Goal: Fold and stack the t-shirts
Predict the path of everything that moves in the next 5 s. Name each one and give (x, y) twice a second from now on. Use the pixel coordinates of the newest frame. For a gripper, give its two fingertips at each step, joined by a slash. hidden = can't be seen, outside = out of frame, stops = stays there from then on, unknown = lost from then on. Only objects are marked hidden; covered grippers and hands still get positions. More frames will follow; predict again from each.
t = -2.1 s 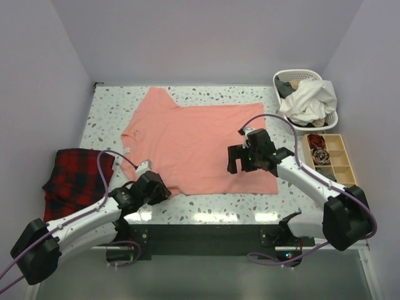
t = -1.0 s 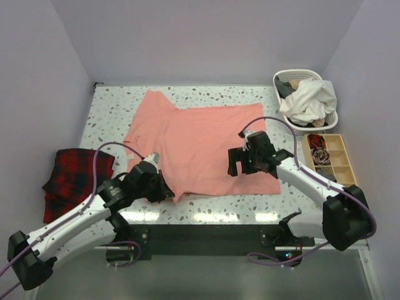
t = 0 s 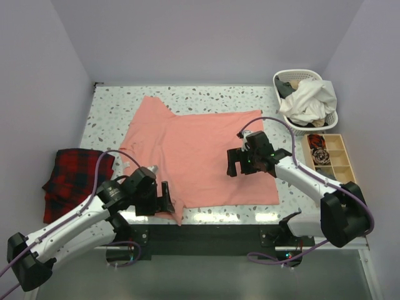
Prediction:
robot's left gripper: (155, 213)/(174, 210) (152, 210)/(170, 206) (150, 215)/(167, 212) (158, 203)/(174, 200) (161, 208)/(176, 204) (158, 210)/(177, 207) (155, 170)/(178, 164) (127, 123)/(147, 115) (133, 89)/(147, 85) (143, 98)/(156, 96) (143, 99)/(152, 98)
robot's right gripper: (227, 173)/(246, 169) (227, 173)/(246, 169) (227, 173)/(245, 169) (227, 174)/(245, 170) (227, 174)/(245, 170) (226, 174)/(245, 170) (229, 154)/(249, 151) (234, 133)/(254, 132) (237, 123)/(256, 125) (246, 112)/(264, 115) (247, 114)/(265, 118)

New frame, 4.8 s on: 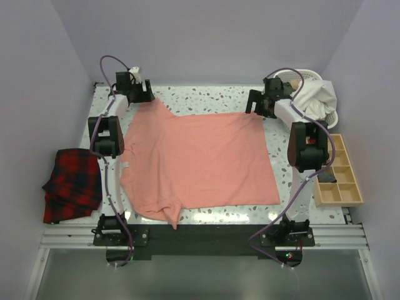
salmon pink t-shirt: (196, 159) (196, 159) (196, 159) (197, 158) (199, 156) (201, 158) (202, 166) stops
robot's left gripper: (140, 98)/(154, 97) (148, 99)/(151, 99) (151, 100)/(151, 100) (152, 90)/(152, 90) (156, 89)/(156, 89) (156, 105)/(156, 105) (147, 121)/(147, 121) (142, 140)/(142, 140) (135, 154)/(141, 152) (146, 133)/(152, 130) (152, 142)/(158, 140)
robot's right gripper: (247, 112)/(265, 116) (246, 112)/(263, 116) (251, 113)/(253, 114) (255, 112)/(255, 112) (260, 102)/(260, 102) (262, 115)/(262, 115) (269, 127)/(269, 127) (267, 145)/(268, 146) (266, 149)/(275, 152) (261, 138)/(271, 142) (256, 147)/(265, 151)

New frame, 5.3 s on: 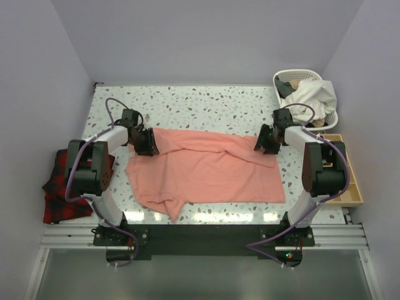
robot's left gripper: (152, 155)/(158, 153) (148, 165)/(153, 164) (143, 152)/(151, 150) (139, 154)/(148, 152) (136, 159)/(146, 157) (143, 159)/(143, 159) (141, 163)/(142, 162) (130, 165)/(133, 165) (140, 168)/(148, 167) (141, 169)/(147, 168) (144, 170)/(144, 170)
robot's right gripper: (255, 149)/(264, 152) (254, 148)/(263, 152) (254, 148)/(263, 152) (253, 148)/(263, 152) (253, 148)/(263, 152) (253, 148)/(263, 152) (252, 149)/(262, 152) (252, 150)/(262, 153) (255, 153)/(268, 157) (258, 162)/(273, 167) (260, 165)/(273, 169)

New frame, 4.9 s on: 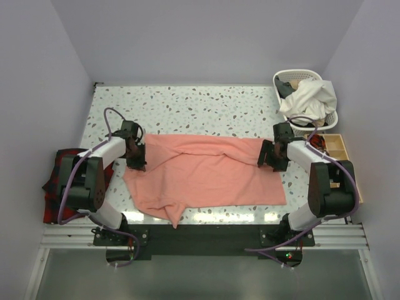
salmon pink t-shirt: (201, 173) (201, 173) (201, 172) (201, 172) (201, 173) (200, 174) (198, 174) (198, 174) (198, 172) (200, 152) (200, 152)
robot's left gripper: (144, 170)/(144, 170) (144, 170)/(144, 170) (144, 169)/(144, 169) (144, 169)/(144, 169) (142, 169)/(142, 169) (135, 163)/(135, 163) (122, 159)/(135, 158) (140, 138)/(152, 136) (143, 140)/(155, 138) (149, 121)/(160, 120) (140, 108)/(155, 105)
robot's right gripper: (259, 166)/(273, 170) (261, 164)/(273, 167) (264, 164)/(272, 167) (268, 165)/(273, 166) (273, 164)/(274, 164) (276, 162)/(278, 162) (273, 159)/(282, 161) (252, 144)/(263, 147) (251, 145)/(261, 148) (251, 130)/(262, 133) (254, 119)/(267, 123)

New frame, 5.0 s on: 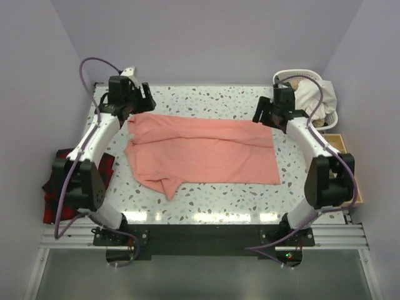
robot's left gripper: (140, 107)/(156, 105) (146, 173)/(157, 167) (144, 187)/(153, 180) (144, 195)/(154, 188) (146, 188)/(152, 183) (152, 185)/(152, 185) (157, 186)/(157, 186) (140, 184)/(156, 174) (144, 147)/(158, 139) (150, 135)/(164, 129) (153, 138)/(166, 132)
robot's right gripper: (253, 119)/(267, 123) (245, 157)/(259, 159) (241, 161)/(255, 162) (241, 161)/(255, 162) (238, 164)/(251, 166) (235, 168)/(248, 170) (235, 165)/(248, 167) (242, 168)/(256, 170) (235, 144)/(249, 145) (233, 150)/(247, 152) (233, 152)/(247, 153)

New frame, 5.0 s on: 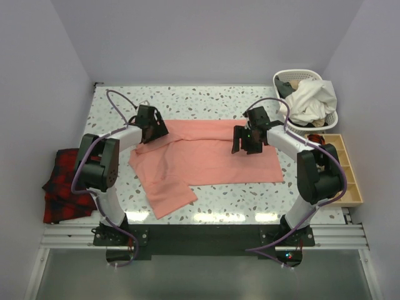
salmon pink t-shirt: (201, 157) (201, 157) (201, 157) (201, 157) (201, 157) (201, 157) (201, 159) (201, 160) (201, 160) (198, 154) (195, 149)
robot's left gripper: (153, 138)/(166, 132) (156, 146)/(167, 142) (158, 136)/(170, 131) (159, 132)/(169, 129) (166, 135)/(173, 133) (170, 137)/(173, 136) (169, 148)/(169, 148) (160, 151)/(172, 149) (157, 141)/(168, 138) (151, 126)/(162, 122) (149, 119)/(164, 116)
robot's right gripper: (233, 152)/(247, 153) (234, 156)/(248, 157) (235, 158)/(249, 159) (235, 158)/(249, 159) (235, 159)/(249, 160) (235, 161)/(250, 162) (236, 162)/(250, 163) (239, 163)/(253, 163) (241, 139)/(256, 142) (246, 137)/(260, 141) (250, 134)/(266, 139)

